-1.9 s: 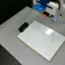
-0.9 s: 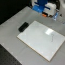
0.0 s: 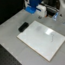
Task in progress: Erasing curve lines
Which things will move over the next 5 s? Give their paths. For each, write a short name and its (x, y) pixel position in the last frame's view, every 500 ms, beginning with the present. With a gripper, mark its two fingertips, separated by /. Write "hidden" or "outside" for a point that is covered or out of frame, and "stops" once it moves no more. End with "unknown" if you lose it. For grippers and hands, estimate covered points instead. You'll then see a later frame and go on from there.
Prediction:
gripper: (33, 14)/(40, 18) (28, 13)/(34, 16) (25, 12)/(31, 15) (23, 13)/(29, 16) (20, 16)/(26, 20) (18, 19)/(24, 22) (19, 21)/(25, 24) (19, 22)/(25, 24) (20, 23)/(26, 25) (20, 24)/(26, 26) (21, 25)/(27, 27)

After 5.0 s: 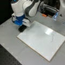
black whiteboard eraser: (23, 27) (23, 27) (23, 27) (23, 27) (23, 27) (24, 24) (29, 25) (39, 23) (45, 22) (47, 22) (49, 25)
gripper: (21, 25)/(27, 27) (21, 25)/(27, 27) (21, 25)/(27, 28) (22, 26)/(26, 28) (22, 26)/(26, 27) (23, 23)/(26, 25) (29, 23)/(31, 26) (39, 22)/(42, 25) (45, 19)/(47, 23) (47, 20)/(49, 23) (49, 23)/(50, 27)

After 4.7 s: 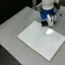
black whiteboard eraser: (48, 23) (49, 25) (50, 28) (51, 30) (52, 31) (53, 32) (52, 33) (52, 34) (52, 35) (52, 36) (52, 37)
gripper: (48, 21)/(49, 25) (50, 24)/(51, 28) (50, 26)/(51, 29) (51, 29)/(52, 32) (52, 29)/(53, 33) (53, 30)/(54, 33) (52, 31)/(53, 34) (52, 32)/(53, 35) (51, 33)/(53, 37) (52, 35)/(53, 38) (52, 35)/(53, 38)

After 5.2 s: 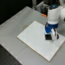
black whiteboard eraser: (52, 37) (52, 37) (52, 37) (52, 37) (52, 37) (53, 37) (52, 37) (52, 39) (52, 42) (52, 44) (52, 46)
gripper: (52, 35)/(53, 38) (52, 35)/(53, 38) (52, 35)/(53, 39) (52, 35)/(53, 39) (52, 35)/(53, 39) (52, 35)/(53, 39) (52, 35)/(53, 39) (52, 36)/(53, 40) (51, 40)/(52, 44) (51, 42)/(52, 46) (52, 44)/(53, 48)

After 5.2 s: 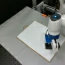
black whiteboard eraser: (53, 46) (52, 37) (47, 30) (41, 27) (35, 24) (29, 26) (24, 26) (23, 24) (24, 26) (24, 27) (24, 27)
gripper: (52, 44)/(53, 48) (51, 35)/(53, 39) (46, 28)/(49, 32) (41, 24)/(45, 26) (34, 22)/(37, 24) (28, 25)/(31, 27) (23, 25)/(26, 27) (22, 23)/(26, 25) (23, 25)/(26, 27) (23, 26)/(26, 28) (23, 26)/(26, 28)

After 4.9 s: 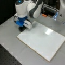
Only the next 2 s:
gripper: (23, 26)/(26, 28) (22, 25)/(27, 28) (22, 23)/(28, 26) (25, 19)/(31, 23) (30, 21)/(35, 25)

